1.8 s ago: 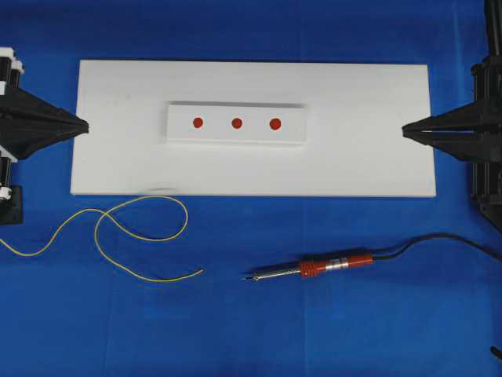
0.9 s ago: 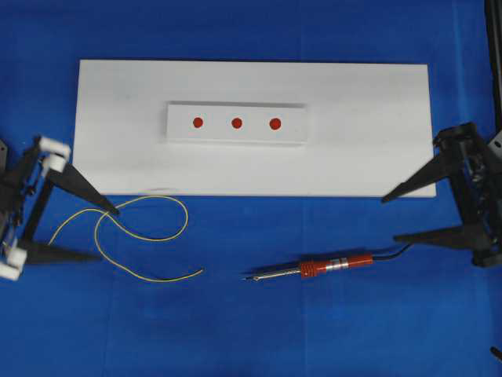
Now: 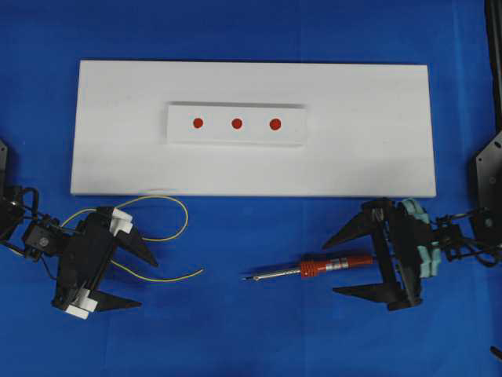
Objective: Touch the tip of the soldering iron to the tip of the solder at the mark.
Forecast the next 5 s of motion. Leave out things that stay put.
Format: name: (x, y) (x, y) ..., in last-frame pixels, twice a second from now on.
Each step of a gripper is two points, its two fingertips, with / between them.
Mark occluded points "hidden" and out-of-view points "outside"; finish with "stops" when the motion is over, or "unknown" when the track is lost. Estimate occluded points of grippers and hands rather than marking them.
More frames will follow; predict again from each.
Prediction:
yellow solder wire: (115, 234) (115, 234) (115, 237) (111, 235) (105, 223) (109, 199) (114, 177) (113, 174) stops
red-handled soldering iron: (315, 268) (315, 268) (314, 267) (323, 269) (325, 254) (320, 195) (315, 137) (314, 128) (313, 123) (313, 123) (305, 121)
robot's left gripper: (155, 263)/(135, 310) (157, 279)/(148, 300) (159, 287)/(157, 292) (150, 279)/(148, 284) (137, 256)/(135, 262) (158, 191)/(159, 196) (185, 138)/(186, 143) (186, 132)/(187, 137) (159, 132)/(160, 137) (161, 137)/(163, 142) (162, 140)/(164, 144)
robot's right gripper: (339, 293)/(329, 242) (328, 282)/(325, 250) (327, 270)/(327, 263) (336, 274)/(335, 268) (343, 264)/(341, 257) (330, 200)/(330, 193) (325, 141)/(326, 135) (324, 131)/(326, 125) stops

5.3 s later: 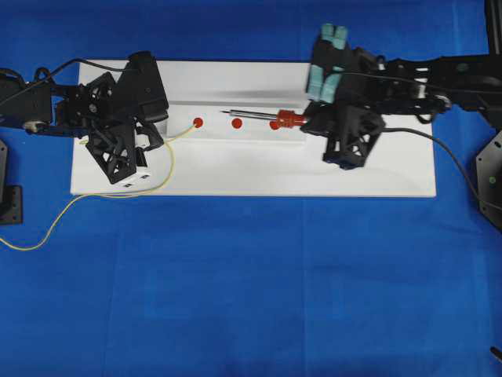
yellow solder wire: (109, 174) (109, 174) (110, 174) (110, 174) (110, 174) (110, 174) (110, 173) (103, 171) (97, 170) (97, 170) (102, 171)
red-handled soldering iron: (293, 119) (265, 122) (266, 126) (266, 126) (266, 126) (266, 126) (266, 126) (265, 125) (272, 122) (295, 119) (313, 119)
robot's left gripper: (162, 140)/(163, 145) (162, 140)/(163, 145) (165, 139)/(166, 144) (164, 140)/(165, 144) (164, 140)/(165, 144) (163, 140)/(165, 145) (164, 139)/(165, 144) (134, 130)/(136, 135) (121, 129)/(122, 134) (120, 129)/(122, 134) (125, 130)/(127, 135)
robot's right gripper: (302, 128)/(304, 122) (274, 130)/(276, 125) (275, 134)/(277, 128) (275, 134)/(277, 128) (275, 133)/(277, 128) (275, 134)/(277, 128) (275, 134)/(277, 128) (275, 134)/(276, 128) (273, 131)/(275, 125) (316, 128)/(318, 122) (323, 128)/(325, 122)

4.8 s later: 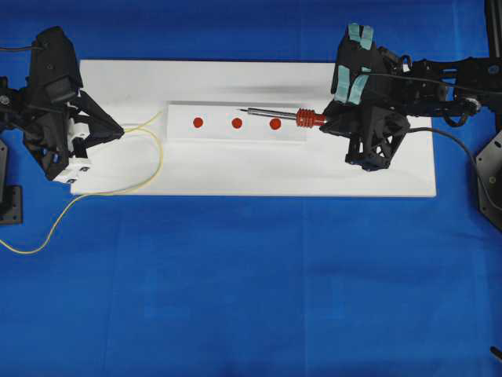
yellow solder wire: (97, 170) (109, 171) (122, 172) stops
red-handled soldering iron: (313, 119) (313, 119) (313, 119) (314, 121) (308, 125) (305, 128) stops
robot's left gripper: (121, 130)/(122, 135) (168, 139)/(169, 144) (202, 138)/(204, 142) stops
robot's right gripper: (323, 128)/(325, 122) (324, 127)/(326, 121) (324, 127)/(326, 121) (327, 129)/(329, 123) (319, 135)/(321, 129) (316, 136)/(318, 131) stops

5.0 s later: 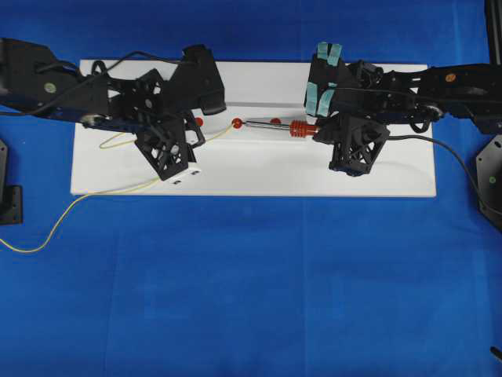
yellow solder wire: (124, 172) (112, 170) (111, 170) (112, 170) (124, 170) (133, 169) (136, 169) stops
red-handled soldering iron: (304, 129) (305, 129) (313, 127) (355, 130) (355, 131) (354, 131) (354, 131) (352, 132) (349, 133) (346, 135) (344, 136)
robot's left gripper: (205, 138)/(207, 143) (178, 128)/(179, 133) (178, 128)/(180, 133) (179, 127)/(181, 132) (203, 132)/(205, 137) (242, 138)/(244, 143) (248, 142)/(250, 147) stops
robot's right gripper: (316, 138)/(318, 132) (316, 138)/(318, 132) (325, 136)/(327, 130) (367, 139)/(368, 133) (366, 140)/(368, 135) (366, 140)/(367, 134) (366, 140)/(367, 134) (364, 143)/(366, 137) (357, 145)/(359, 140) stops

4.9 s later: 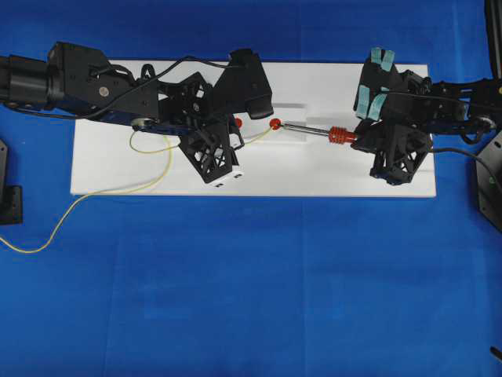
yellow solder wire: (138, 168) (139, 167) (139, 167) (139, 167) (139, 167) (139, 167) (131, 169) (123, 171) (117, 171) (116, 178) (115, 195)
red-handled soldering iron: (344, 136) (344, 136) (344, 136) (344, 136) (344, 136) (344, 136) (344, 136) (347, 132) (369, 126) (374, 132) (353, 180)
robot's left gripper: (245, 141)/(247, 146) (248, 141)/(249, 145) (247, 140)/(249, 145) (247, 140)/(249, 145) (247, 140)/(248, 145) (246, 140)/(248, 145) (232, 133)/(234, 138) (202, 130)/(204, 135) (191, 133)/(193, 138) (190, 146)/(191, 152) (172, 257)/(171, 263)
robot's right gripper: (355, 145)/(357, 140) (356, 145)/(357, 140) (356, 146)/(358, 140) (355, 145)/(357, 140) (355, 145)/(357, 140) (355, 145)/(357, 140) (355, 145)/(357, 140) (355, 144)/(357, 139) (382, 136)/(384, 130) (384, 144)/(385, 139) (377, 235)/(376, 228)

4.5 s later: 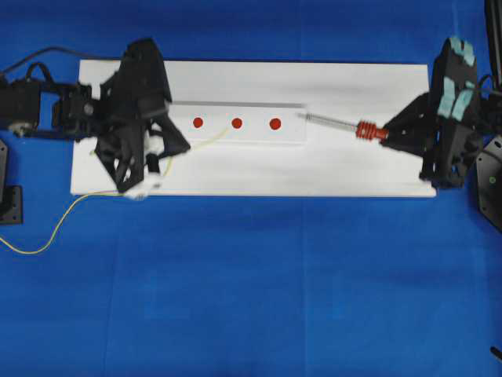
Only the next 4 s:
yellow solder wire: (116, 177) (115, 195) (114, 213) (113, 231) stops
red-handled soldering iron: (374, 132) (353, 180) (332, 228) (311, 275) stops
robot's left gripper: (190, 146)/(191, 151) (172, 257)/(171, 263) (170, 290)/(169, 295) (168, 287)/(166, 293) (161, 250)/(150, 300) (150, 163)/(141, 217) (97, 125)/(92, 180) (74, 131)/(68, 184) (73, 132)/(67, 184)
robot's right gripper: (384, 144)/(385, 138) (377, 235)/(376, 228) (348, 269)/(347, 262) (329, 285)/(327, 275) (342, 310)/(331, 263) (376, 209)/(368, 156) (407, 180)/(404, 130) (400, 184)/(400, 138) (402, 193)/(399, 146)

